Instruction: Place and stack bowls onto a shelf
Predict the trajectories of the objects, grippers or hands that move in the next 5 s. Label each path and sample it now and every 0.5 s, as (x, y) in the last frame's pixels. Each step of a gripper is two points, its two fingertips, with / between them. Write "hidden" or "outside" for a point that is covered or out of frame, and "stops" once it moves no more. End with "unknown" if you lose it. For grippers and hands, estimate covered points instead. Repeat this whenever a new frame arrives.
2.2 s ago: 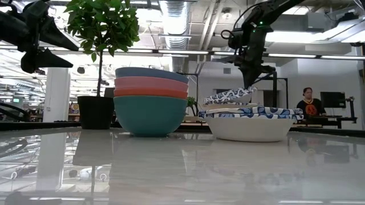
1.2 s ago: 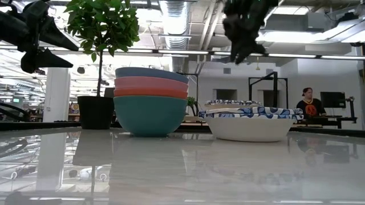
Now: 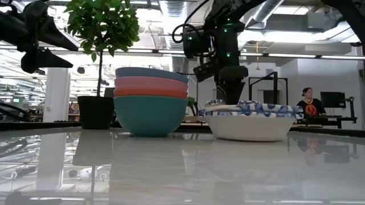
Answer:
blue-patterned paper bowl: (251, 120) (252, 121) (252, 121) (252, 121) (252, 121) (252, 121) (248, 116) (244, 92) (211, 58) (222, 74) (228, 90)
robot's right gripper: (234, 113)/(232, 113) (234, 111)/(232, 112) (231, 109)/(229, 110) (231, 110)/(229, 111) (237, 118)/(235, 118) (236, 117)/(236, 118) (234, 103)/(234, 103) (234, 76)/(234, 76) (223, 50)/(224, 50) (235, 69)/(235, 69) (242, 82)/(242, 82)

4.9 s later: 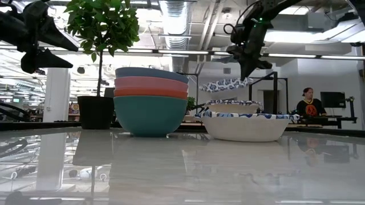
blue-patterned paper bowl: (227, 89) (231, 95) (232, 99) (232, 103) stops
blue-patterned paper bowl: (246, 126) (246, 126) (246, 126) (246, 126) (246, 126) (246, 126) (246, 126) (247, 126) (249, 126) (219, 76) (221, 66)
blue plastic bowl: (152, 87) (152, 87) (152, 87) (152, 87) (152, 87) (152, 87) (152, 87) (152, 87) (152, 87) (141, 87) (138, 87)
pink plastic bowl: (151, 96) (151, 96) (151, 96) (151, 96) (151, 96) (151, 96) (151, 96) (151, 96) (151, 96) (140, 96) (137, 96)
orange plastic bowl: (151, 107) (151, 107) (151, 107) (151, 107) (151, 107) (151, 107) (151, 107) (151, 107) (151, 107) (140, 107) (137, 106)
teal plastic bowl: (151, 116) (151, 116) (151, 116) (151, 116) (151, 116) (151, 116) (151, 116) (151, 116) (151, 116) (140, 116) (137, 116)
robot's right gripper: (242, 81)/(242, 81) (245, 84)/(245, 84) (247, 85)/(248, 85) (243, 85)/(246, 85) (235, 77)/(241, 79) (235, 59)/(240, 63) (266, 106)/(273, 106) (264, 124)/(271, 125) (268, 124)/(268, 124) (230, 69)/(230, 69) (235, 59)/(235, 59)

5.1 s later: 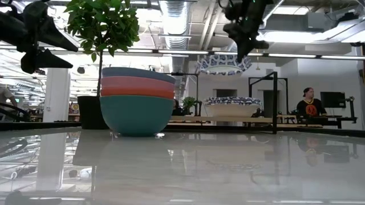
blue-patterned paper bowl: (232, 108) (232, 108) (232, 108) (232, 108) (232, 108) (231, 107) (230, 107) (228, 107) (227, 107) stops
blue-patterned paper bowl: (233, 105) (233, 105) (233, 105) (233, 105) (233, 105) (232, 105) (230, 105) (229, 105) (227, 104) stops
blue-patterned paper bowl: (223, 66) (228, 79) (232, 92) (231, 94) (231, 93) (231, 95) (231, 96) (230, 97) (228, 98) (226, 100) (224, 101)
blue-patterned paper bowl: (232, 110) (232, 110) (232, 110) (232, 110) (232, 110) (231, 110) (230, 109) (228, 109) (227, 109) stops
robot's right gripper: (238, 62)/(239, 62) (241, 68)/(241, 68) (247, 84)/(247, 84) (249, 87)/(249, 87) (247, 86)/(247, 86) (249, 89)/(250, 89) (246, 87)/(247, 88) (242, 84)/(243, 84) (246, 91)/(248, 91) (240, 86)/(243, 87) (235, 78)/(238, 79)

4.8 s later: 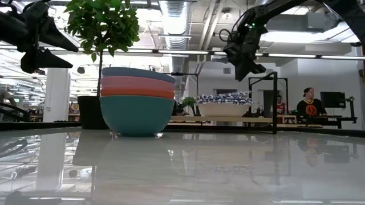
robot's right gripper: (236, 80)/(239, 81) (229, 77)/(230, 78) (196, 64)/(197, 65) (191, 86)/(192, 86) (201, 98)/(202, 98) (174, 74)/(175, 75) (158, 65)/(162, 68) (149, 62)/(153, 66) (152, 74)/(156, 77) (151, 73)/(155, 76) (150, 83)/(154, 85)

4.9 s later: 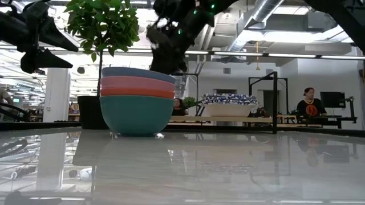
blue plastic bowl: (138, 87) (138, 87) (143, 80) (146, 59) (160, 71) (167, 82) (168, 95) (170, 102) stops
pink plastic bowl: (137, 96) (137, 96) (143, 96) (146, 98) stops
orange plastic bowl: (137, 106) (137, 106) (143, 107) (145, 108) stops
teal plastic bowl: (137, 116) (137, 116) (142, 116) stops
robot's right gripper: (148, 78)/(153, 81) (153, 84)/(156, 85) (157, 84)/(158, 85) (157, 57)/(157, 57) (180, 67)/(180, 67) (179, 79)/(179, 79) (178, 93)/(179, 94) (182, 96)/(183, 96) (184, 97)/(185, 98) (183, 97)/(185, 98) (181, 89)/(185, 90)

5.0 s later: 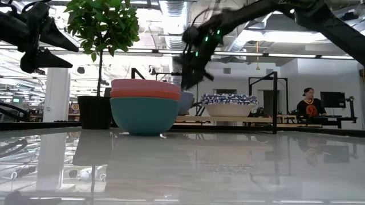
pink plastic bowl: (146, 98) (146, 98) (146, 98) (145, 97) (145, 97) (139, 97) (143, 80) (158, 66) (169, 67) (171, 87) (172, 97)
robot's right gripper: (181, 89)/(185, 90) (160, 57)/(164, 60) (147, 86)/(151, 88) (147, 88)/(150, 89) (149, 95)/(151, 96) (149, 92)/(149, 92) (154, 77)/(154, 77) (171, 53)/(172, 53) (183, 66)/(183, 66) (183, 89)/(184, 89) (186, 91)/(187, 92)

